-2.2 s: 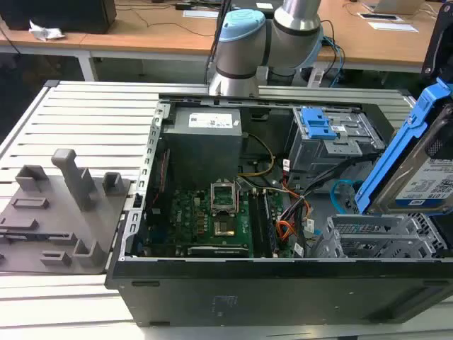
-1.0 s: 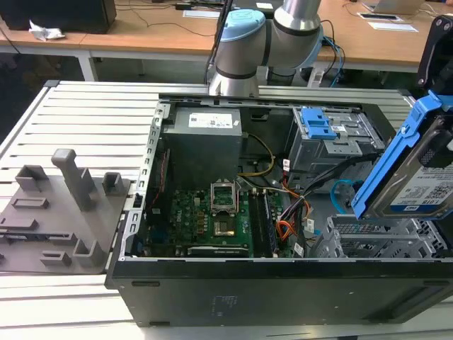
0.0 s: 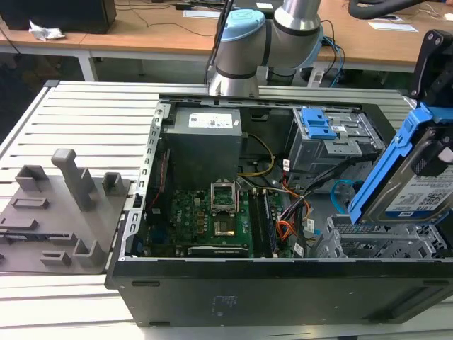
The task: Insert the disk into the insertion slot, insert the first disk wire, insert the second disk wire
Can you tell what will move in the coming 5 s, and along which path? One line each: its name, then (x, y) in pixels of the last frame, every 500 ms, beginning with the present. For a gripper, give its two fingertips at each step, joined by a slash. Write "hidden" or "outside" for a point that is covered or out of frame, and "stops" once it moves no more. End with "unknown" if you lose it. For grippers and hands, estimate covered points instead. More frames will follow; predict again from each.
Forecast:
hard disk in blue caddy: (425, 171) (420, 175) (415, 179) (410, 182) (404, 186) (402, 188) (400, 190) (398, 191) (396, 193) (394, 196) (392, 199)
gripper: (409, 149)/(423, 169) (405, 155)/(419, 174) (400, 161)/(413, 180) (393, 159)/(405, 178) (389, 163)/(399, 181) (386, 165)/(396, 182) (384, 168)/(394, 186) (382, 170)/(392, 188) (381, 172)/(391, 190) (380, 174)/(389, 191) (378, 177)/(387, 195)

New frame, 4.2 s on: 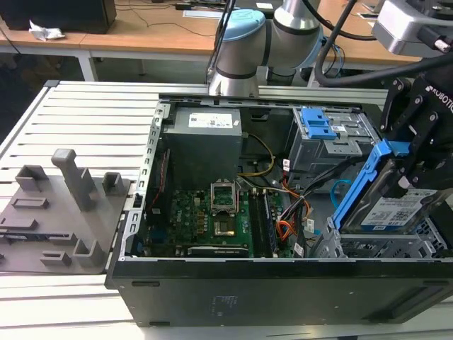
hard disk in blue caddy: (396, 194) (393, 197) (391, 200) (384, 209) (359, 243) (355, 249) stops
gripper: (381, 173)/(390, 190) (379, 175)/(389, 192) (376, 179)/(385, 197) (375, 182)/(384, 199) (374, 179)/(385, 202) (376, 184)/(382, 197) (379, 190)/(379, 191) (379, 190)/(379, 191) (386, 190)/(386, 190) (382, 196)/(382, 197) (379, 202)/(379, 202)

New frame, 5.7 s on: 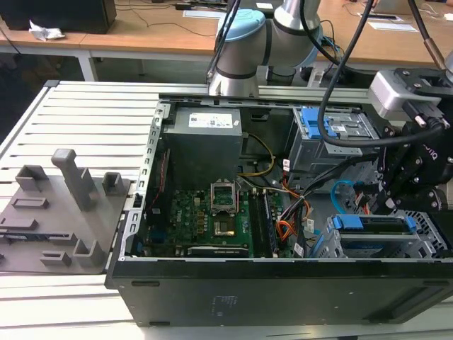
gripper: (380, 207)/(380, 207) (380, 207)/(380, 208) (380, 207)/(381, 208) (386, 207)/(386, 207) (390, 205)/(390, 206) (389, 195)/(390, 196) (386, 189)/(386, 189) (386, 186)/(386, 186) (387, 182)/(387, 182) (384, 177)/(384, 177) (381, 173)/(381, 173)

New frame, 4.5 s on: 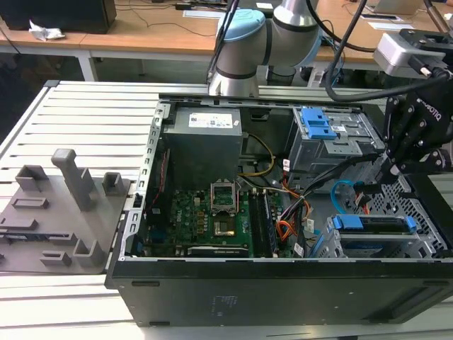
gripper: (384, 177)/(384, 177) (381, 173)/(381, 173) (377, 176)/(377, 177) (377, 176)/(377, 177) (374, 171)/(380, 182) (374, 171)/(380, 182) (373, 170)/(379, 181) (371, 174)/(377, 184) (370, 175)/(376, 186) (370, 179)/(377, 190) (371, 182)/(377, 193)

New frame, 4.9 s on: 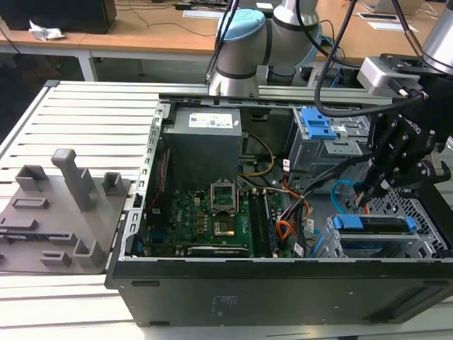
multicolored power wire with black connector: (364, 198) (364, 198) (364, 198) (366, 199) (368, 201) (369, 202) (372, 204) (374, 206) (376, 207) stops
gripper: (371, 182)/(377, 193) (373, 186)/(375, 189) (373, 186)/(375, 189) (379, 186)/(381, 189) (380, 187)/(382, 191) (383, 193)/(385, 196) (387, 200)/(389, 203) (386, 202)/(389, 206) (388, 207)/(390, 211) (389, 207)/(391, 211) (389, 211)/(391, 215)

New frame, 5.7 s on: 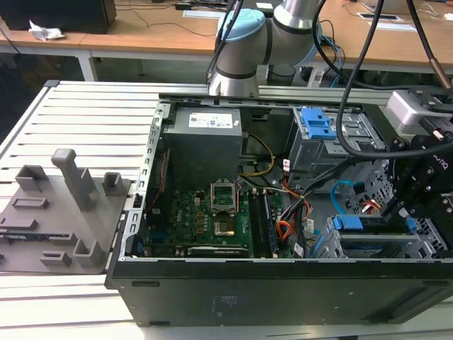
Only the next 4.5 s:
gripper: (391, 214)/(393, 218) (390, 213)/(394, 219) (390, 211)/(395, 219) (395, 206)/(400, 214) (401, 198)/(407, 206) (403, 199)/(406, 204) (405, 201)/(405, 201) (405, 201)/(405, 201) (402, 202)/(402, 202) (389, 205)/(389, 205)

